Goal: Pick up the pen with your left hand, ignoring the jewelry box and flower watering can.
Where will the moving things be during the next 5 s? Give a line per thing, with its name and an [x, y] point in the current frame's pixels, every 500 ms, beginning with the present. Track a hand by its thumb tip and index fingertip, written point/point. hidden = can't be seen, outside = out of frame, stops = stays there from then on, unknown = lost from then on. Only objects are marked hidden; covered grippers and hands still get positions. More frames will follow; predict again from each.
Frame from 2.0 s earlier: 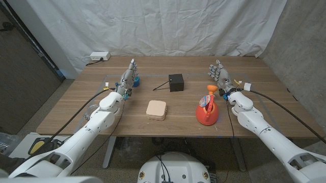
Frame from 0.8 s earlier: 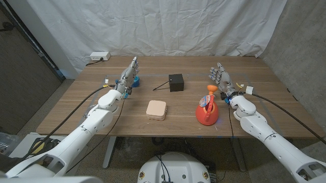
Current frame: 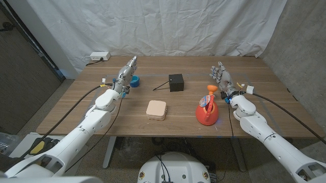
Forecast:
left robot hand: [135, 56]/[136, 60] [138, 58]/[136, 56] [141, 60]/[137, 54] [144, 62]/[139, 54] [146, 64]/[142, 54] [147, 66]/[143, 55] [148, 67]/[144, 55] [149, 67]/[145, 56] [148, 66]/[145, 56] [148, 66]/[145, 56] [150, 69]/[148, 59]
right robot hand: [220, 62]/[212, 67] [220, 60]/[212, 65] [220, 59]/[213, 63] [221, 58]/[213, 62] [221, 57]/[213, 62] [221, 57]/[213, 62] [221, 57]/[214, 62] [223, 56]/[215, 61] [225, 55]/[217, 60] [228, 54]/[219, 58] [230, 53]/[221, 58]

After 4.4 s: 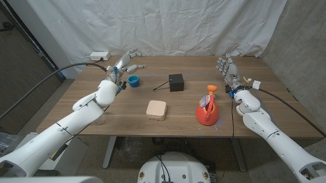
left robot hand: [147, 66]/[145, 55] [149, 68]/[148, 58] [152, 70]/[150, 61] [154, 72]/[153, 64] [156, 73]/[157, 65] [158, 75]/[159, 67] [161, 77]/[160, 70] [163, 79]/[162, 72] [164, 80]/[162, 74] [165, 81]/[162, 76] [165, 82]/[163, 77]
right robot hand: [227, 54]/[219, 58] [229, 53]/[221, 58] [231, 53]/[223, 58] [233, 52]/[225, 58] [234, 53]/[225, 59] [234, 54]/[226, 60] [235, 56]/[226, 62] stops

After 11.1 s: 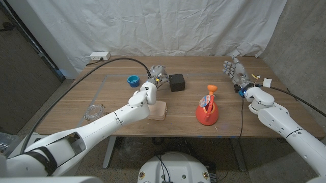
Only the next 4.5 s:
black pen: [163, 83] [162, 81] [162, 79] [162, 77] [163, 73] [163, 70] [164, 66] [166, 61] [167, 57] [168, 55]
left robot hand: [169, 81]/[168, 79] [169, 79]/[168, 77] [169, 77]/[167, 75] [169, 75]/[168, 72] [170, 71]/[168, 69] [170, 68]/[168, 65] [171, 64]/[170, 61] [173, 59]/[171, 56] [174, 55]/[172, 52] [175, 53]/[174, 51]
right robot hand: [233, 54]/[225, 62] [234, 53]/[225, 60] [235, 52]/[226, 59] [236, 52]/[227, 58] [237, 51]/[228, 58] [238, 50]/[228, 58] [238, 50]/[229, 57] stops

